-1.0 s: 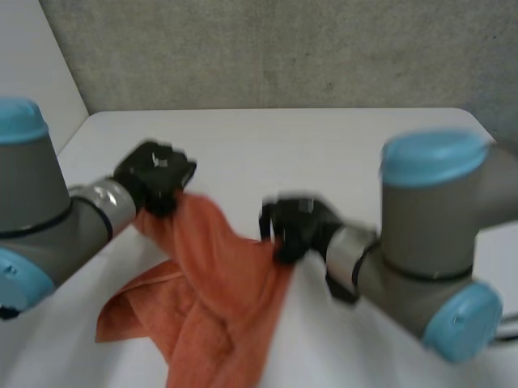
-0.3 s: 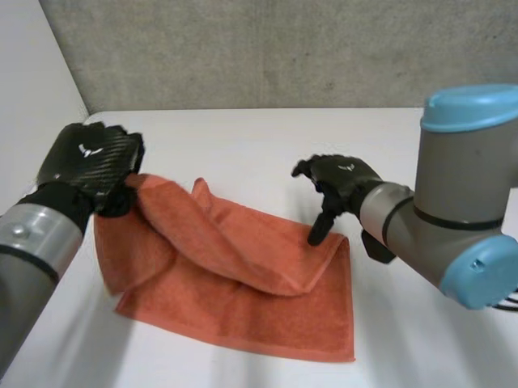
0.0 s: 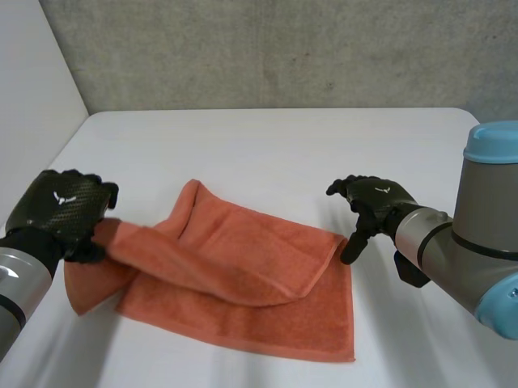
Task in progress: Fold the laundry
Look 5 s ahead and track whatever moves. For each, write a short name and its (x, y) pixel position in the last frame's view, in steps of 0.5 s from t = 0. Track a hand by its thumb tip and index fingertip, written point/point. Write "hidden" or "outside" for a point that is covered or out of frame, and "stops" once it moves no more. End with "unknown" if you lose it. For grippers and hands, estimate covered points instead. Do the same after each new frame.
orange towel: (225, 277) (224, 280) (227, 280) (227, 279) (209, 263) (180, 239) (156, 220) (150, 222) (149, 220) (151, 225) (152, 228)
left robot hand: (99, 253)/(109, 213) (168, 234)/(196, 164) (148, 301)/(173, 242) (154, 282)/(176, 241) (124, 217)/(139, 184) (70, 121)/(74, 91) (28, 48)/(27, 20) (36, 61)/(39, 35) (28, 56)/(29, 31) (36, 67)/(38, 43) (42, 74)/(45, 52)
right robot hand: (346, 259)/(329, 192) (350, 265)/(333, 200) (349, 270)/(332, 204) (352, 268)/(336, 203) (338, 271)/(324, 208) (311, 277)/(301, 219) (292, 289)/(283, 232) (302, 310)/(285, 256) (310, 292)/(300, 274) (314, 313)/(297, 278) (316, 305)/(307, 282)

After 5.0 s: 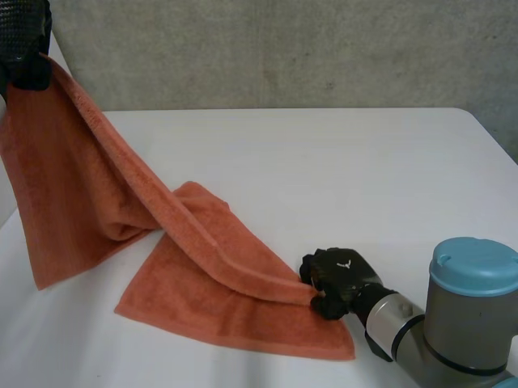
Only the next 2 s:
orange towel: (152, 228) (196, 210) (248, 225) (277, 39) (269, 186)
left robot hand: (42, 74)/(45, 52) (55, 109)/(60, 85) (106, 162)/(118, 143) (81, 62)/(79, 39) (124, 211)/(132, 188)
right robot hand: (316, 305)/(307, 282) (402, 195)/(393, 181) (416, 168)/(401, 154) (424, 34)/(433, 61) (397, 244)/(384, 213)

